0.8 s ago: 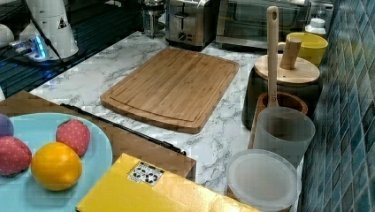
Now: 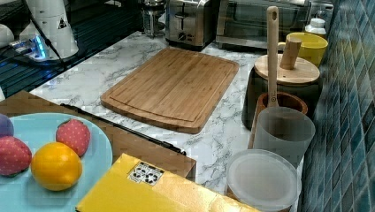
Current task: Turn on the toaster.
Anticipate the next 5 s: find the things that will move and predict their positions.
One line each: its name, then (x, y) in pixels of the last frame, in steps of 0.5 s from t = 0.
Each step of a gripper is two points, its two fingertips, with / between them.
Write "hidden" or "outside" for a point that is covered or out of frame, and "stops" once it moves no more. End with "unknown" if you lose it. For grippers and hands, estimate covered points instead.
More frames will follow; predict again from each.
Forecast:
black toaster lever: (181, 15) (181, 15) (181, 15) (181, 15) (181, 15) (181, 15) (181, 15) (181, 16) (181, 19) (181, 26) (180, 28)
black robot gripper: outside outside outside outside outside (180, 12)/(183, 13) (182, 13)/(186, 13) (181, 14)/(185, 14) (181, 17)/(184, 17) (181, 24)/(184, 24) (180, 25)/(184, 26)

